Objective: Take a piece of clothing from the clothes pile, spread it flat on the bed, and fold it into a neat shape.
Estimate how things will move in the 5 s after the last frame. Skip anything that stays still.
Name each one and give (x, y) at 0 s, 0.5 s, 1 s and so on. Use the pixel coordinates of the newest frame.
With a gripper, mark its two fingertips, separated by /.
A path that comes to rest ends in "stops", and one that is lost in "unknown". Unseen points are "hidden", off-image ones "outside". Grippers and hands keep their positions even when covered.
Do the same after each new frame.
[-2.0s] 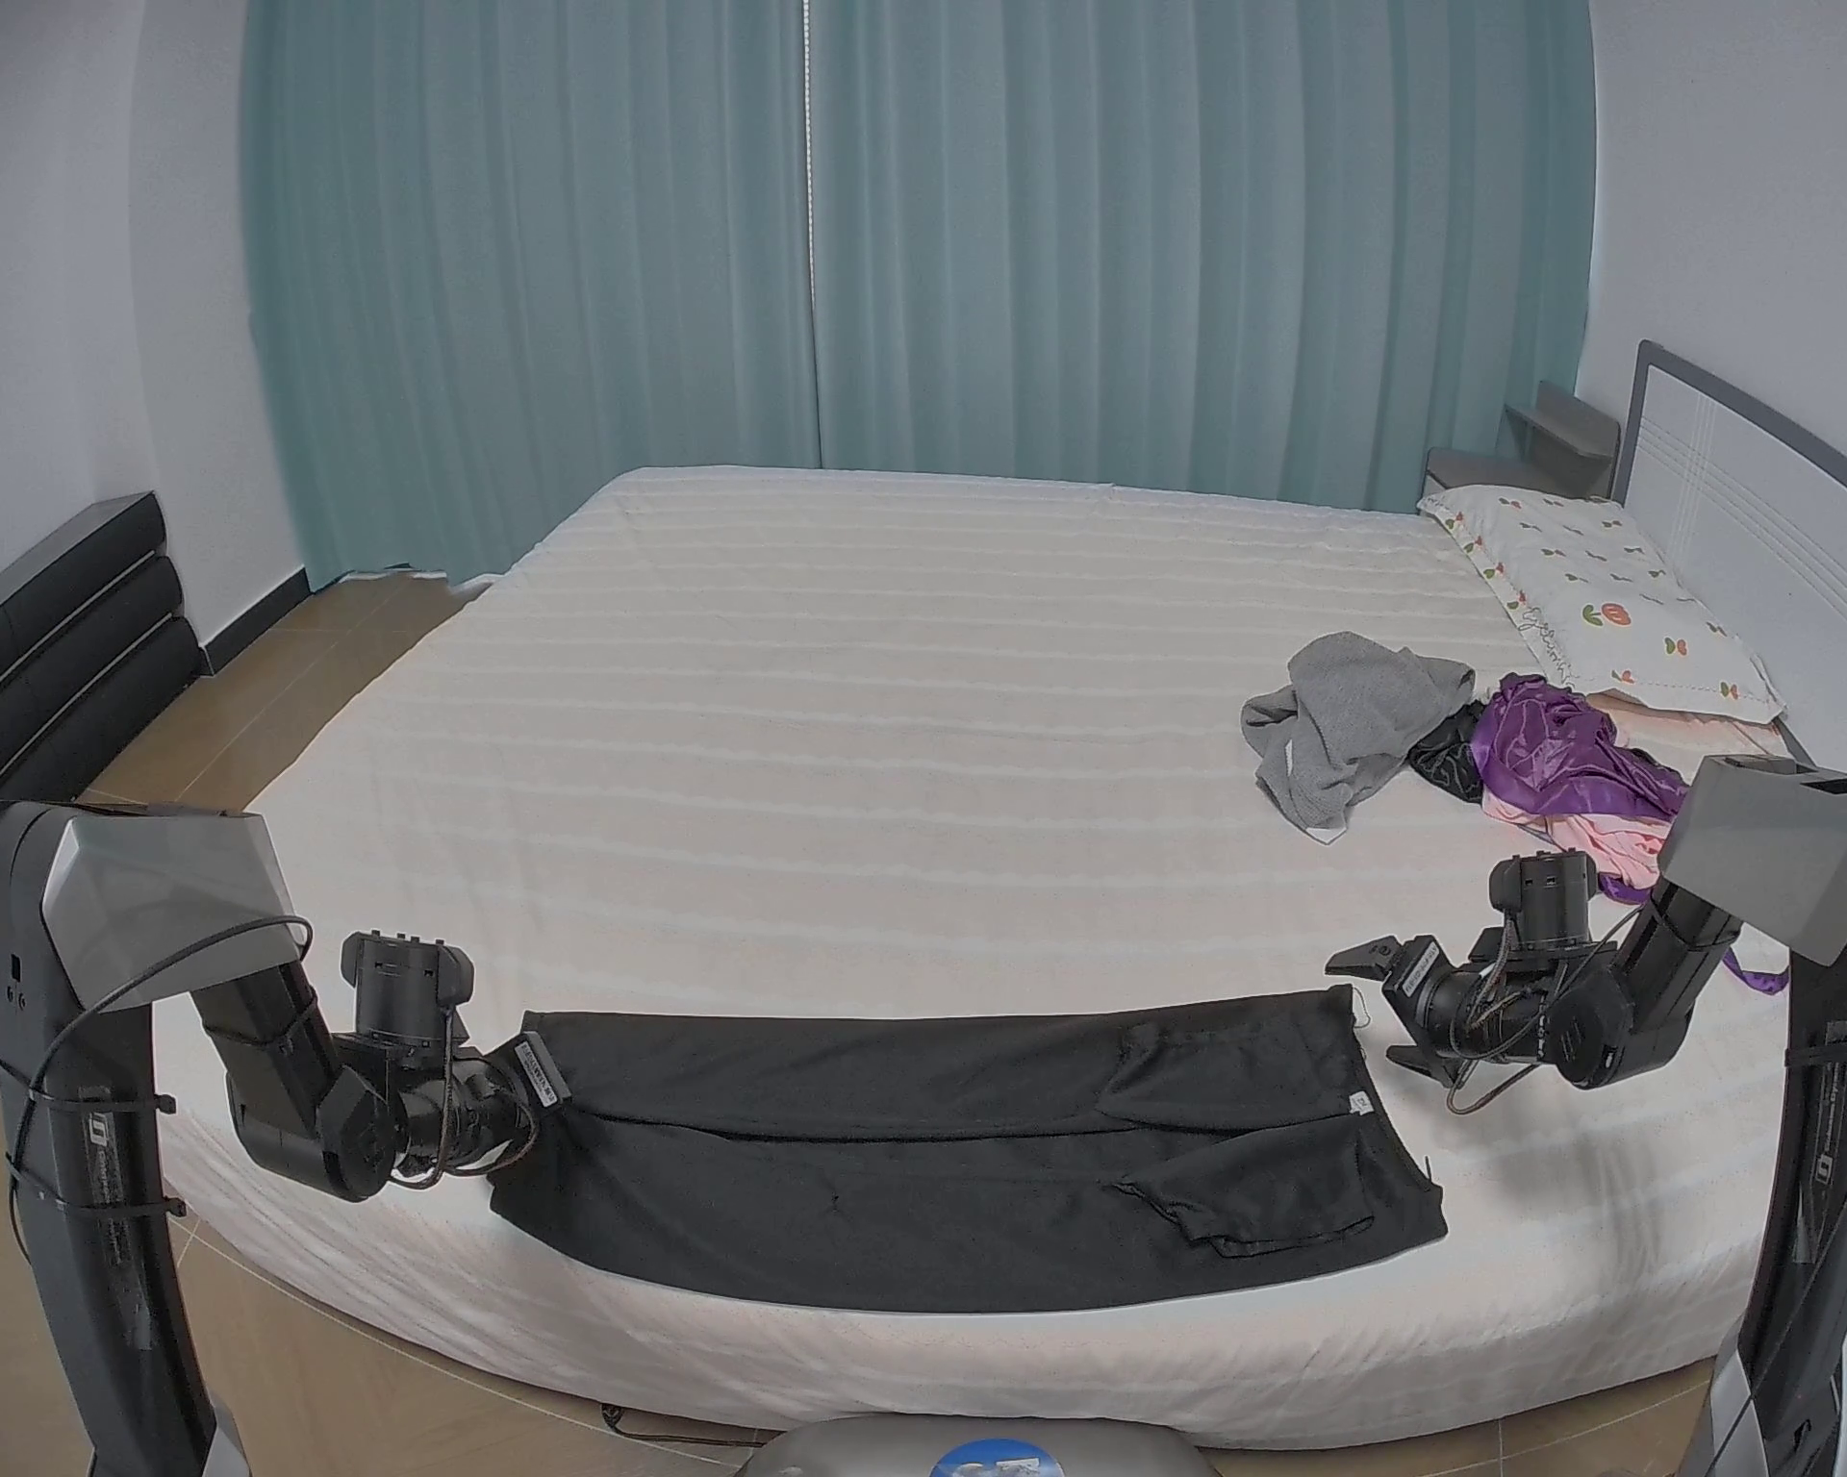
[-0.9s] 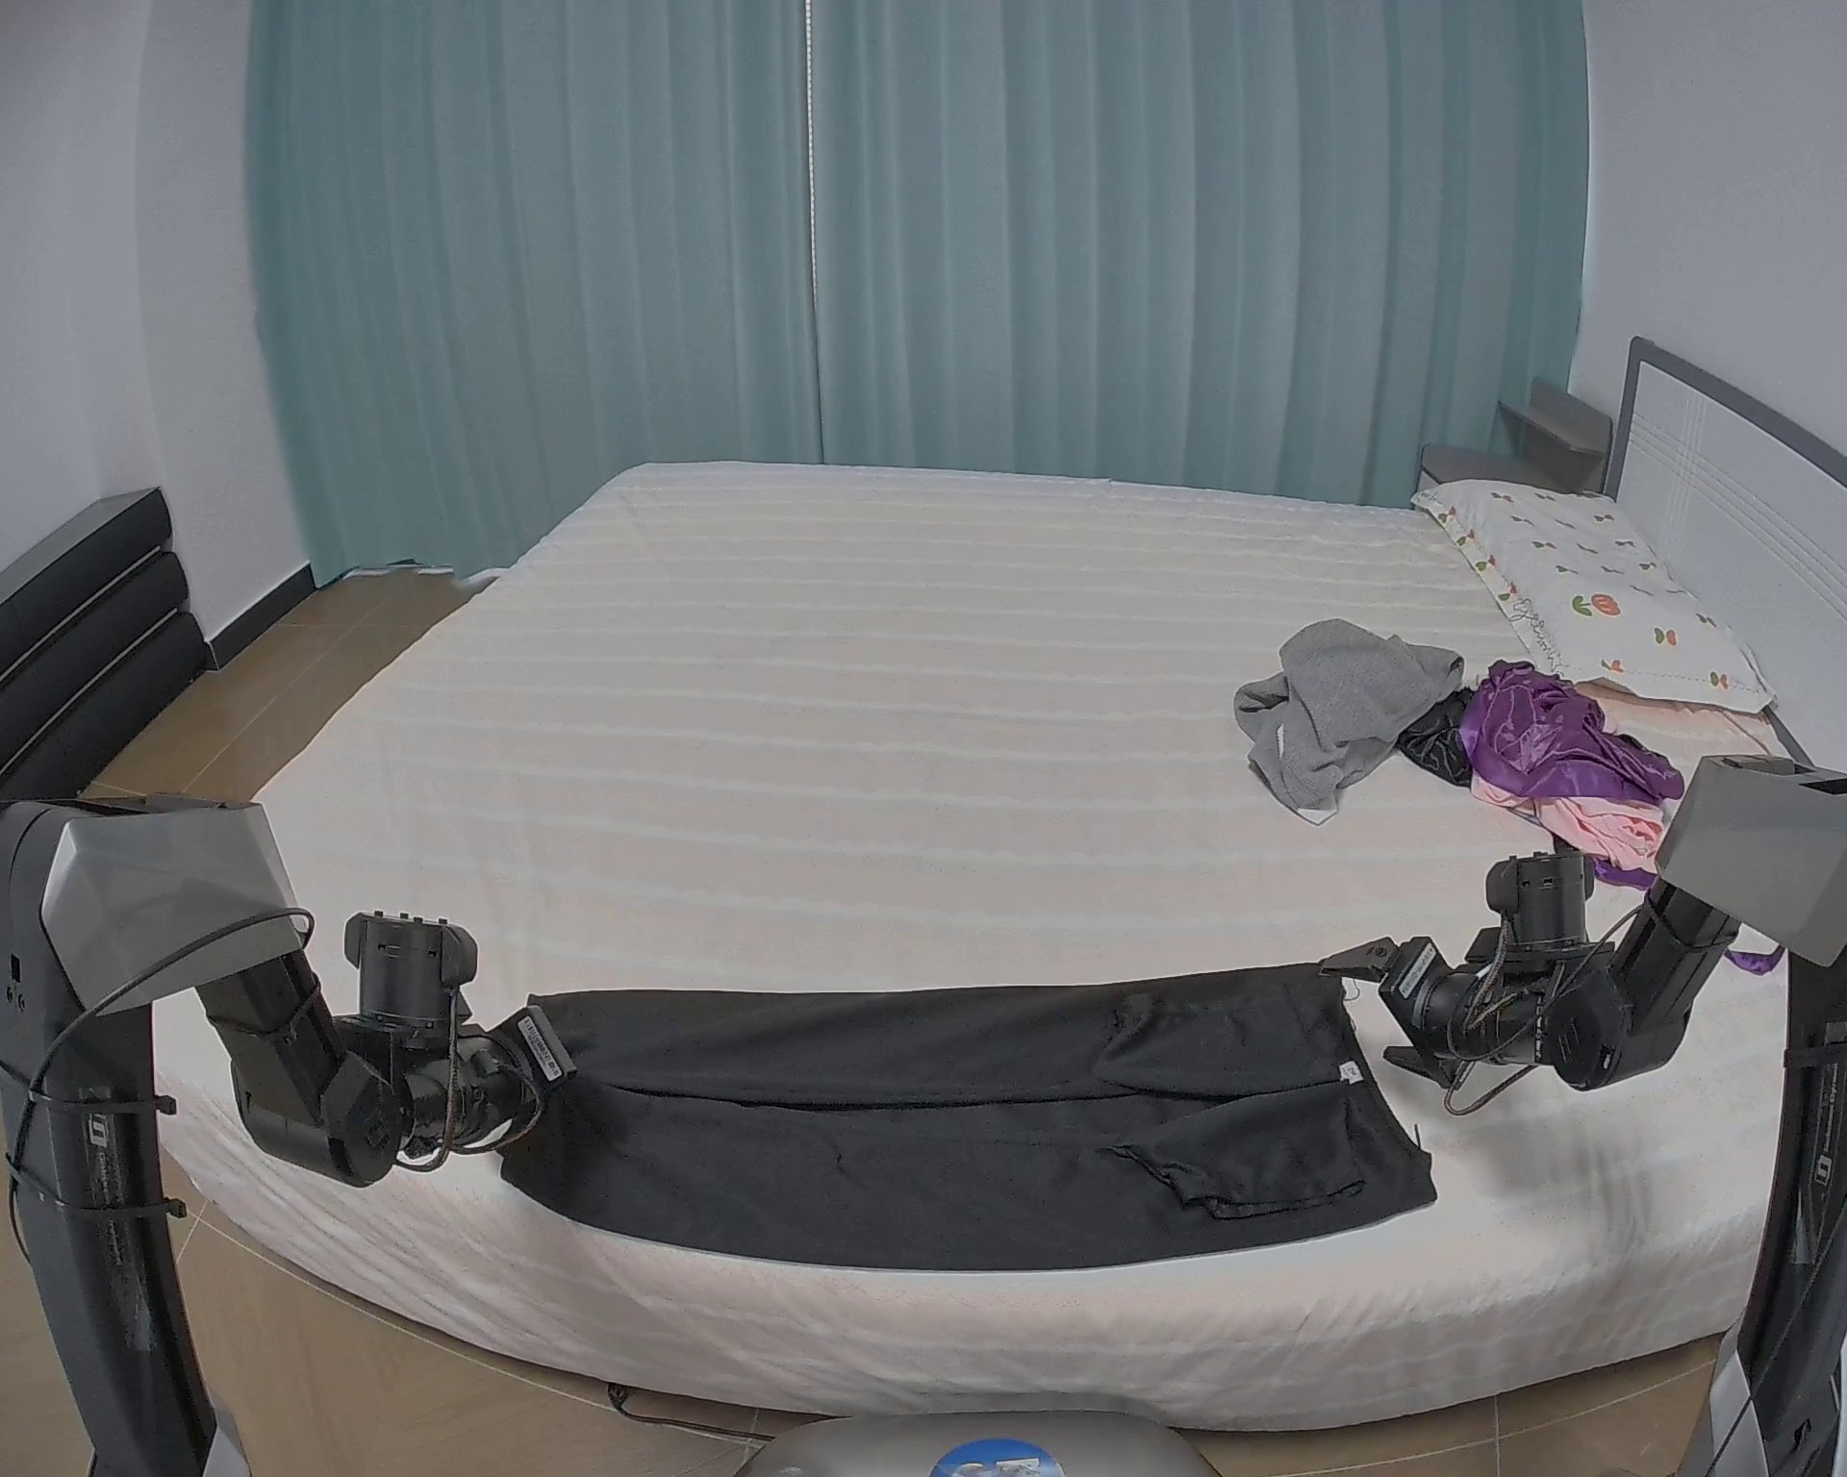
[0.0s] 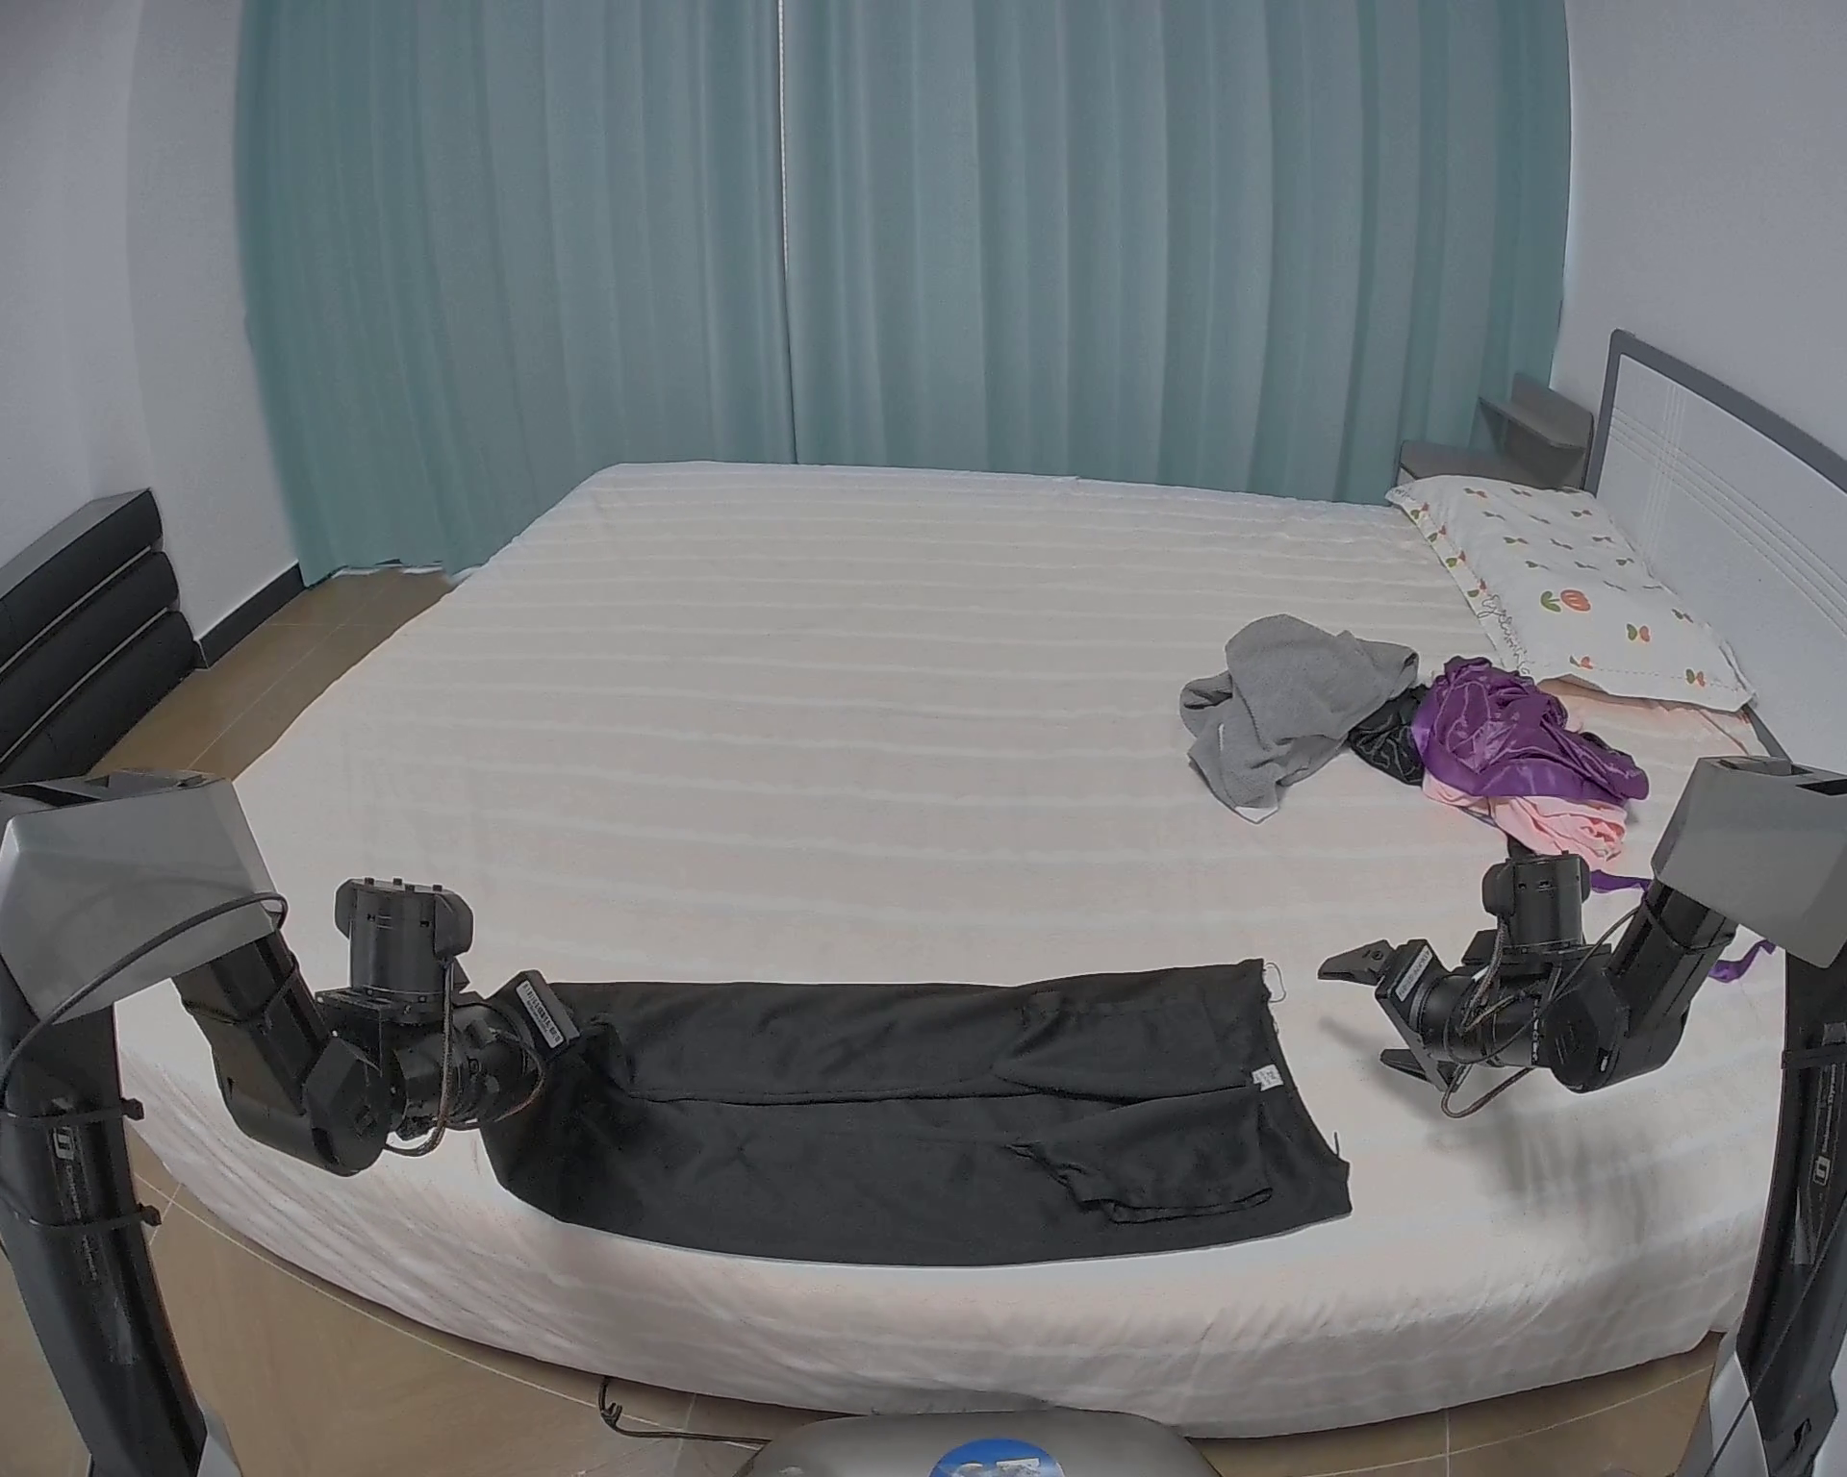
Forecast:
black trousers: (915, 1114) (849, 1116) (798, 1121) (747, 1125) (774, 1122) (776, 1131) (772, 1127) (768, 1123) (789, 1120) (909, 1121) (1029, 1122)
robot's left gripper: (557, 1035)/(564, 1029) (587, 1011)/(596, 1005) (657, 992)/(667, 986) (759, 993)/(770, 988) (867, 1013)/(879, 1009) (849, 1054)/(951, 1010) (716, 1104)/(837, 1031) (608, 1121)/(691, 1014) (569, 1120)/(646, 1014) stops
robot's right gripper: (1328, 973)/(1388, 1055) (1329, 967)/(1387, 1049) (1329, 971)/(1388, 1052) (1328, 972)/(1387, 1053) (1327, 975)/(1386, 1055) (1327, 976)/(1386, 1057) (1327, 977)/(1386, 1057) (1327, 976)/(1386, 1057) (1327, 975)/(1385, 1056) (1297, 966)/(1357, 1052) (1212, 1033)/(1311, 1087)

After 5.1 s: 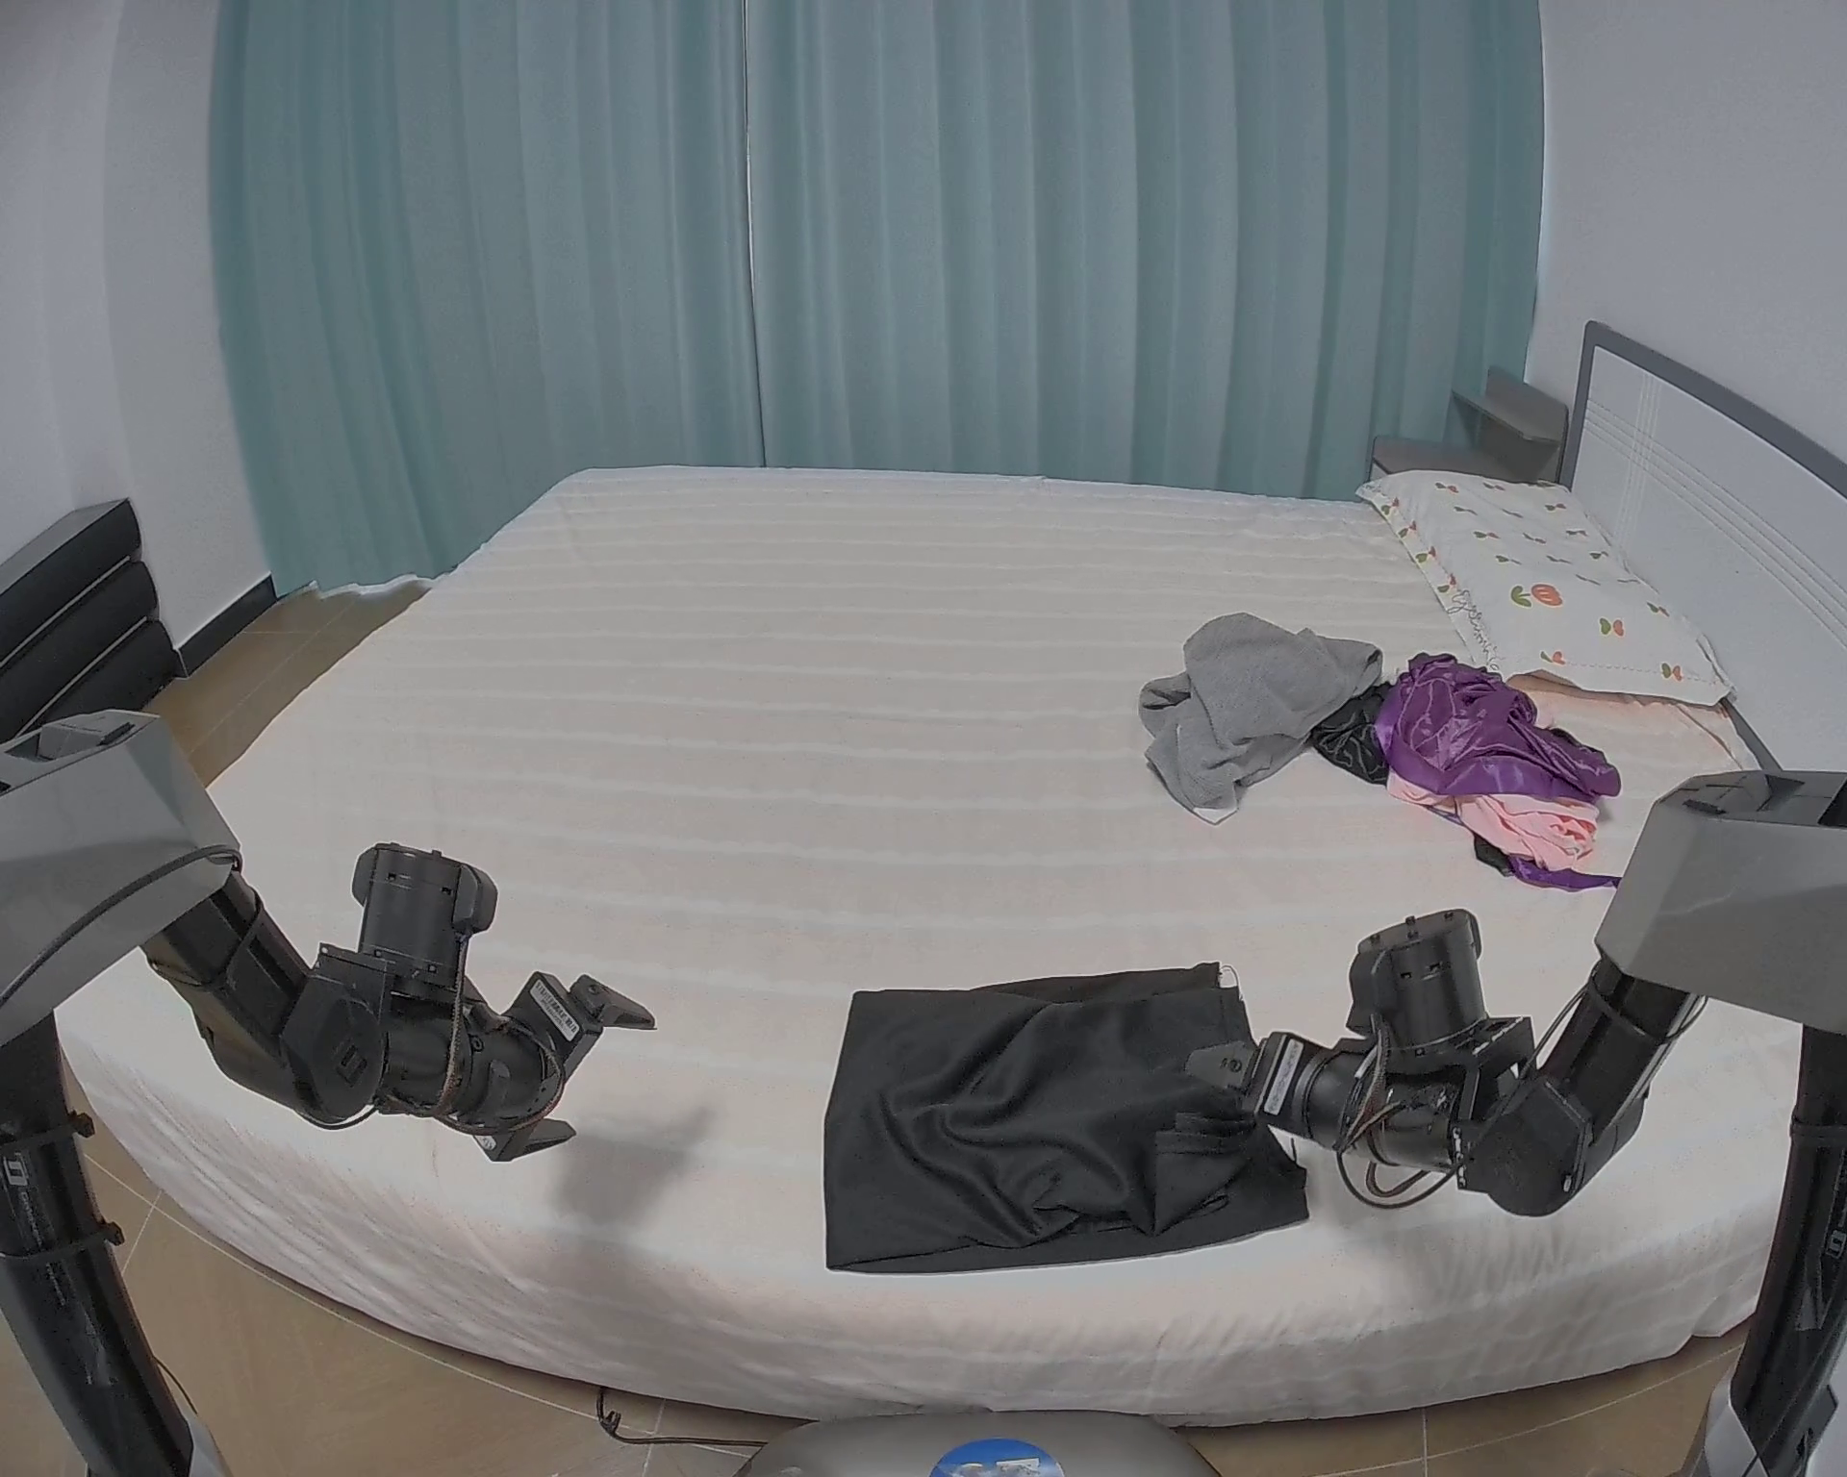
black trousers: (1053, 1122) (1082, 1137) (1082, 1137) (1083, 1137) (1085, 1137) (1089, 1137) (1094, 1137) (1094, 1137) (1097, 1152) (1102, 1176) (1102, 1180)
robot's right gripper: (1202, 1062)/(1309, 1105) (1193, 1137)/(1314, 1152) (1216, 1167)/(1342, 1166) (1328, 1189)/(1452, 1163) (1271, 1154)/(1383, 1156) (1323, 1184)/(1339, 1184) (1359, 1190)/(1365, 1190) (1279, 1103)/(1378, 1135) (1209, 979)/(1292, 1042) (1202, 1001)/(1289, 1052) (1257, 1037)/(1261, 1039)

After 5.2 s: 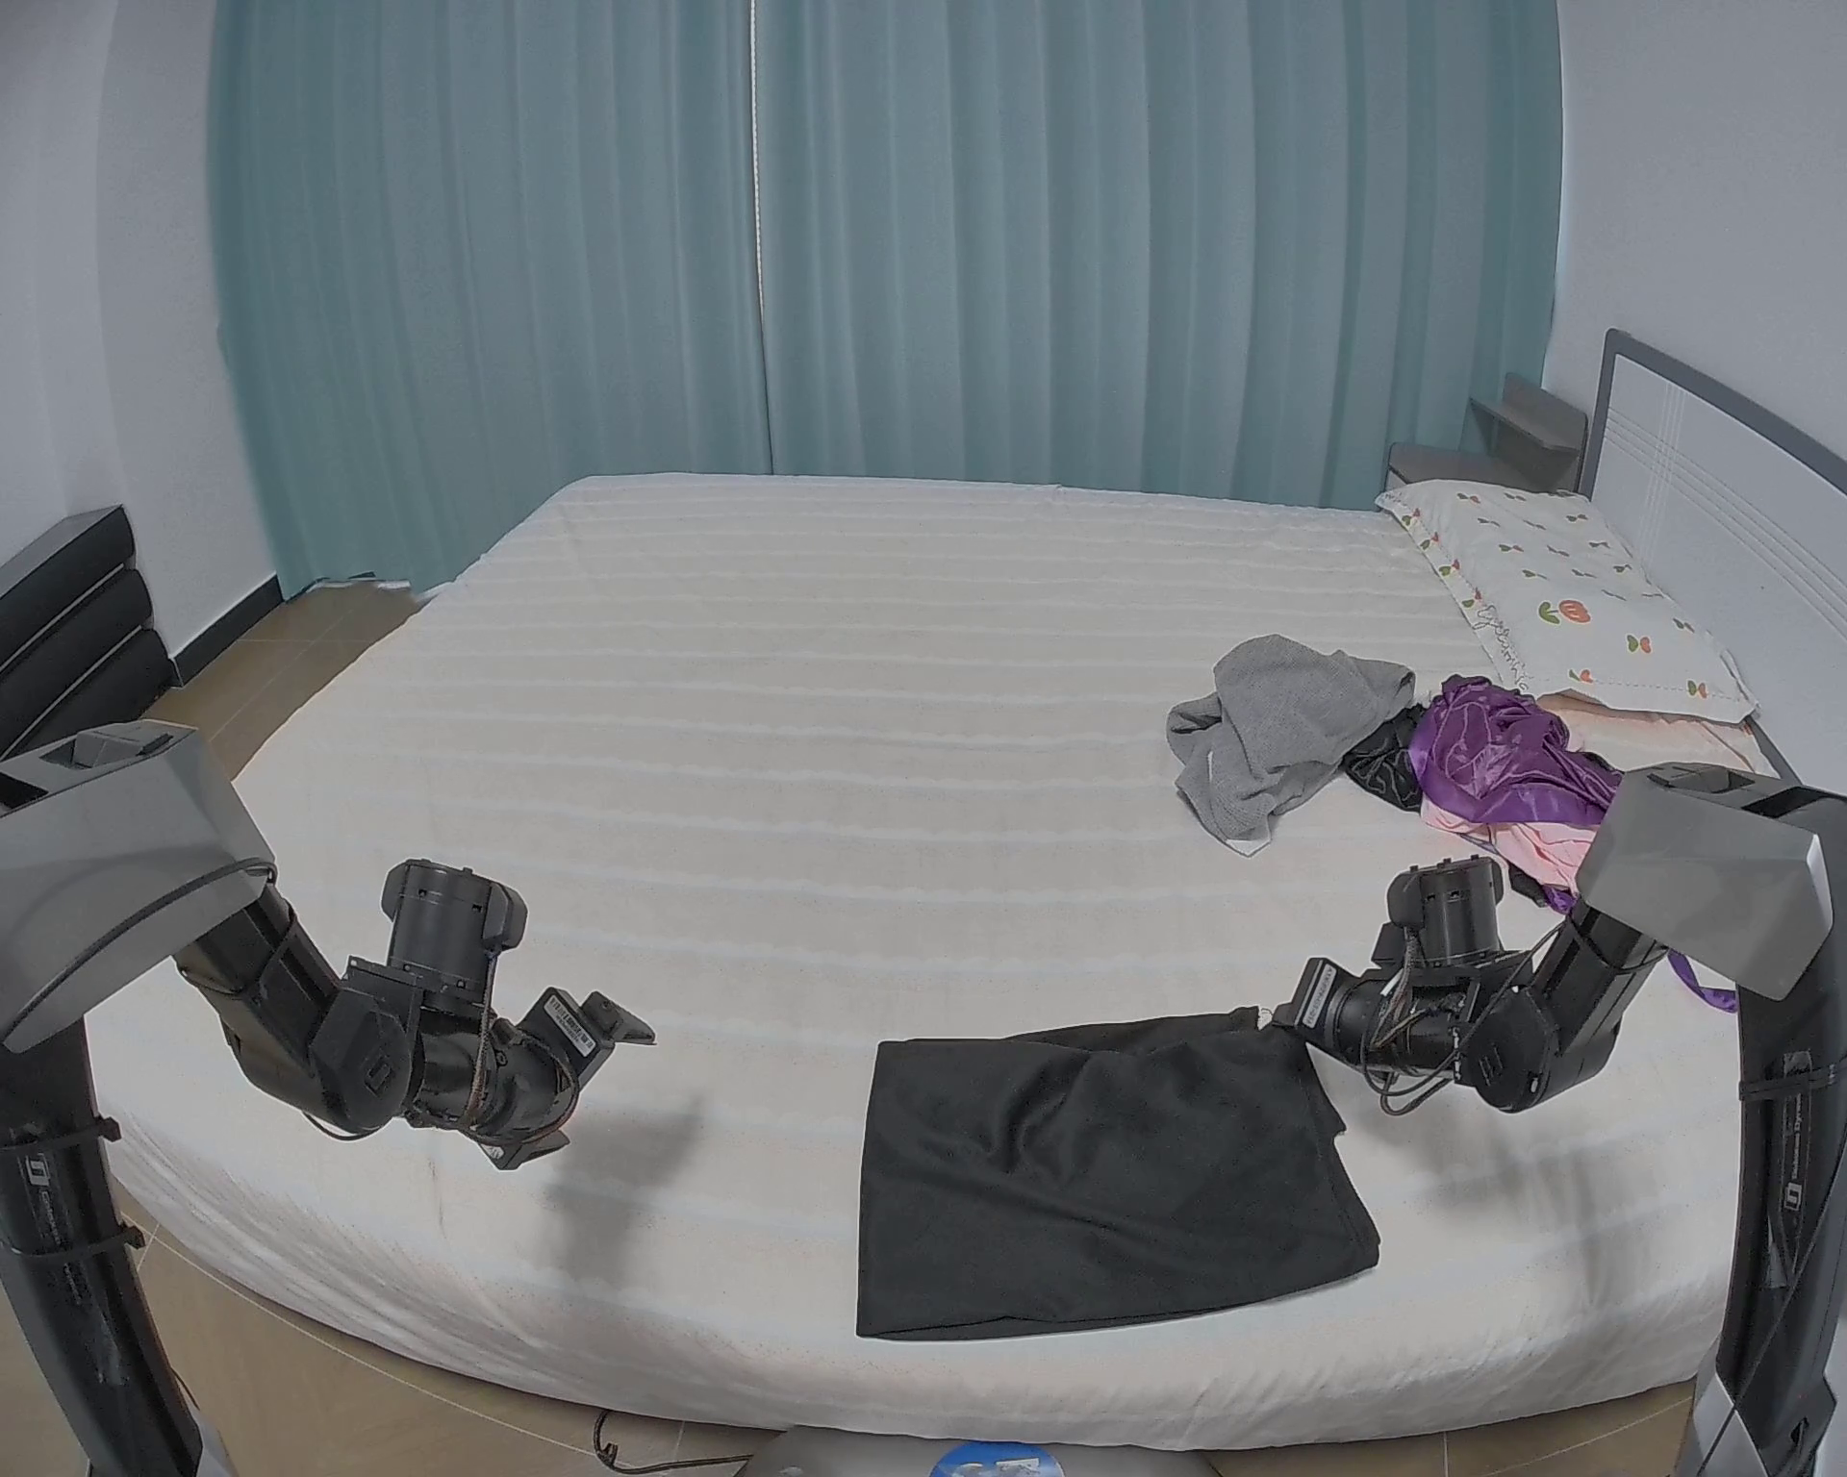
robot's left gripper: (566, 1137)/(648, 1040) (602, 1114)/(690, 1020) (757, 1054)/(862, 974) (815, 1066)/(931, 1008) (868, 1041)/(878, 1036) (844, 1034)/(850, 1031) (832, 1072)/(948, 1013) (894, 1043)/(904, 1038) (841, 1020)/(847, 1016) (838, 1020)/(844, 1016) (774, 1049)/(877, 978)
robot's right gripper: (1280, 1017)/(1285, 1020) (1306, 990)/(1310, 993) (1311, 999)/(1315, 1002) (1306, 1007)/(1310, 1010) (1306, 1002)/(1311, 1005) (1308, 990)/(1312, 994) (1306, 995)/(1310, 999) (1305, 997)/(1309, 1000) (1300, 989)/(1304, 992) (1284, 989)/(1289, 993) (1261, 990)/(1335, 1051)

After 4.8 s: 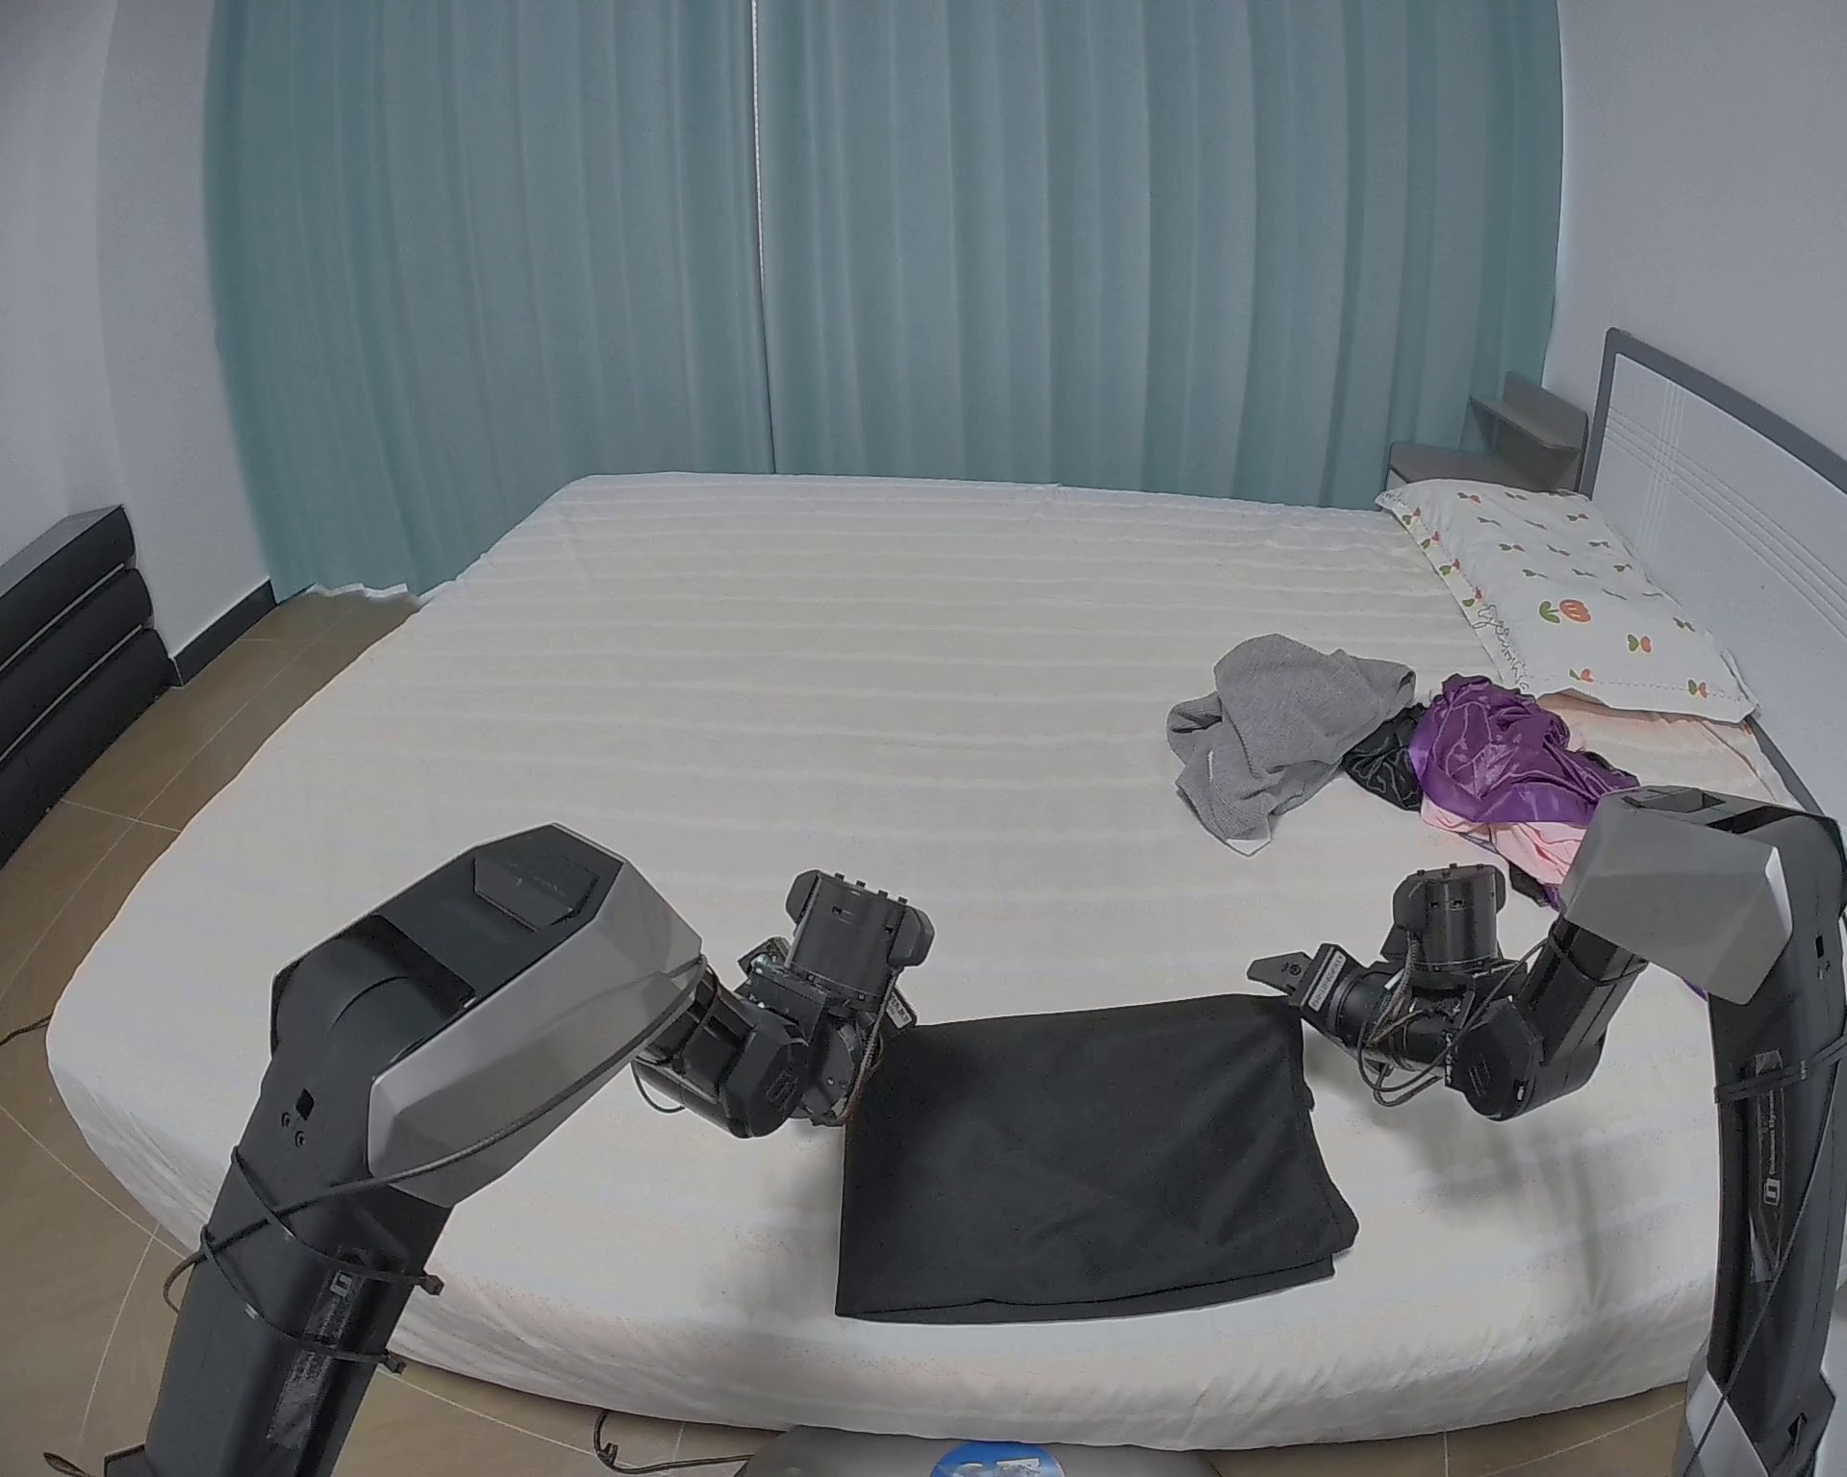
black trousers: (1088, 1163) (1088, 1163) (1088, 1163) (1088, 1163) (1089, 1164) (1091, 1166) (1089, 1150) (1088, 1134) (1077, 1122) (1004, 1123) (918, 1131)
robot's left gripper: (803, 1043)/(877, 994) (737, 1098)/(840, 1023) (684, 1158)/(780, 1070) (679, 1157)/(774, 1067) (679, 1156)/(775, 1066) (679, 1155)/(775, 1065) (680, 1157)/(776, 1067) (679, 1158)/(774, 1068) (680, 1155)/(776, 1065) (680, 1149)/(774, 1057) (675, 1138)/(769, 1044)
robot's right gripper: (1256, 973)/(1321, 1024) (1276, 1033)/(1351, 1093) (1277, 1117)/(1355, 1170) (1281, 1173)/(1369, 1203) (1343, 1234)/(1348, 1234) (1322, 1233)/(1375, 1238) (1306, 1120)/(1385, 1169) (1307, 1033)/(1365, 1111) stops

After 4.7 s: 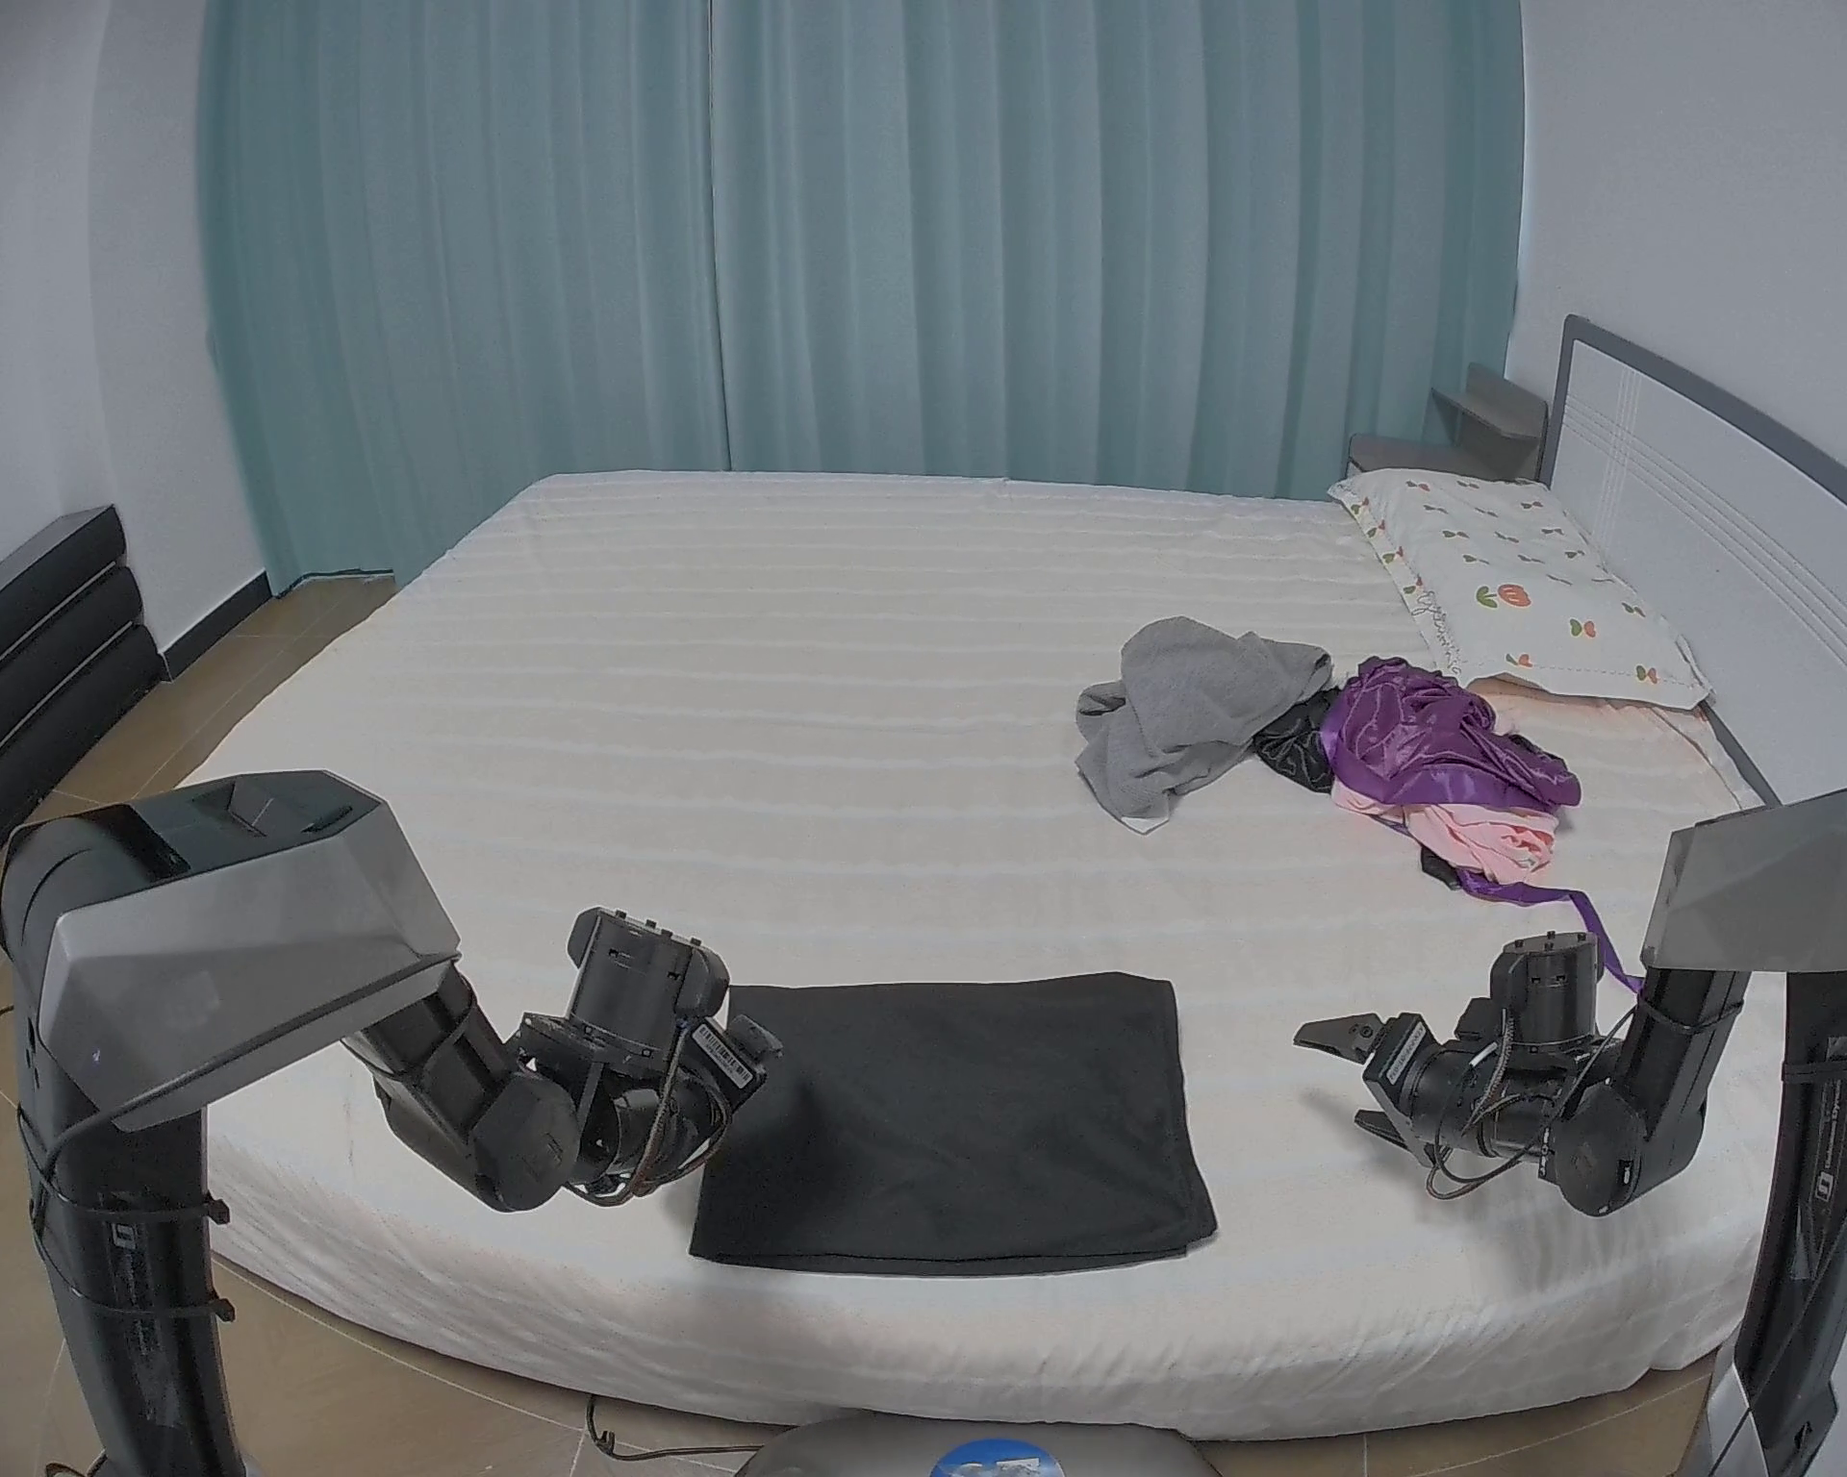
black trousers: (952, 1125) (895, 1135) (872, 1140) stops
robot's left gripper: (676, 1144)/(771, 1050) (668, 1131)/(762, 1037) (621, 1119)/(721, 1040) (611, 1124)/(714, 1062) (613, 1127)/(720, 1075) (657, 1108)/(688, 1092) (666, 1100)/(673, 1096) (660, 1098)/(666, 1095) (659, 1099)/(665, 1096) (652, 1096)/(659, 1092) (640, 1083)/(646, 1079)

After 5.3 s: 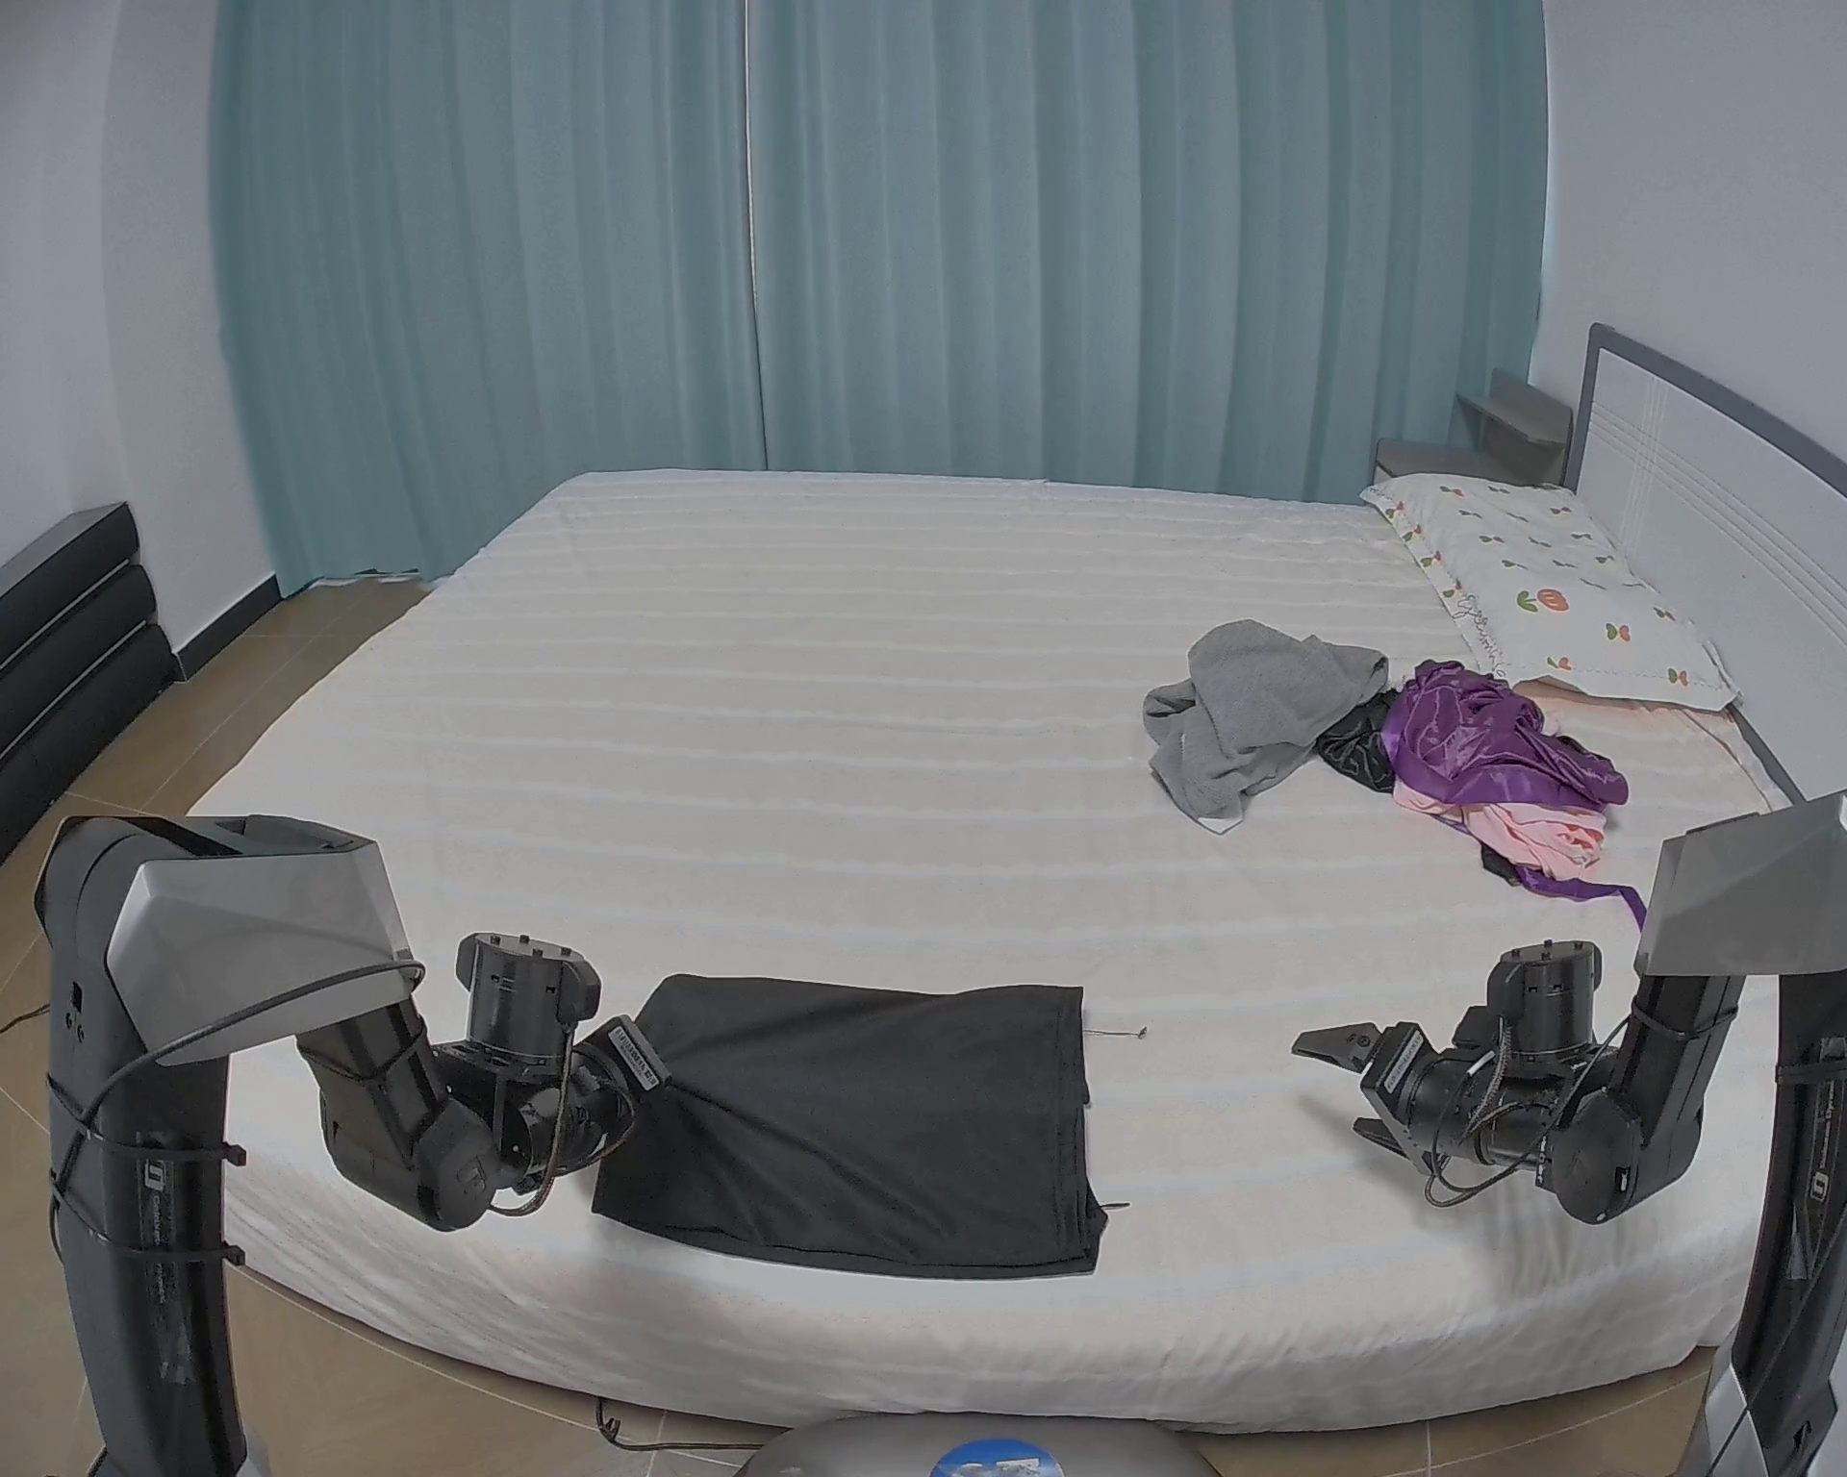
robot's left gripper: (627, 1072)/(633, 1067) (620, 1071)/(626, 1066) (617, 1063)/(623, 1058) (622, 1070)/(628, 1066) (622, 1074)/(628, 1069) (577, 1108)/(671, 1040) (574, 1111)/(657, 1030) (511, 1138)/(581, 1042) (399, 1035)/(476, 930) (220, 938)/(330, 838) outside/(75, 858)
robot's right gripper: (1299, 1046)/(1358, 1124) (1299, 1046)/(1358, 1124) (1299, 1046)/(1358, 1124) (1298, 1048)/(1358, 1126) (1298, 1050)/(1358, 1127) (1298, 1050)/(1358, 1127) (1298, 1050)/(1357, 1127) (1308, 1038)/(1362, 1123) (1416, 974)/(1471, 1068) (1586, 958)/(1648, 1026) (1709, 1111)/(1781, 1096)

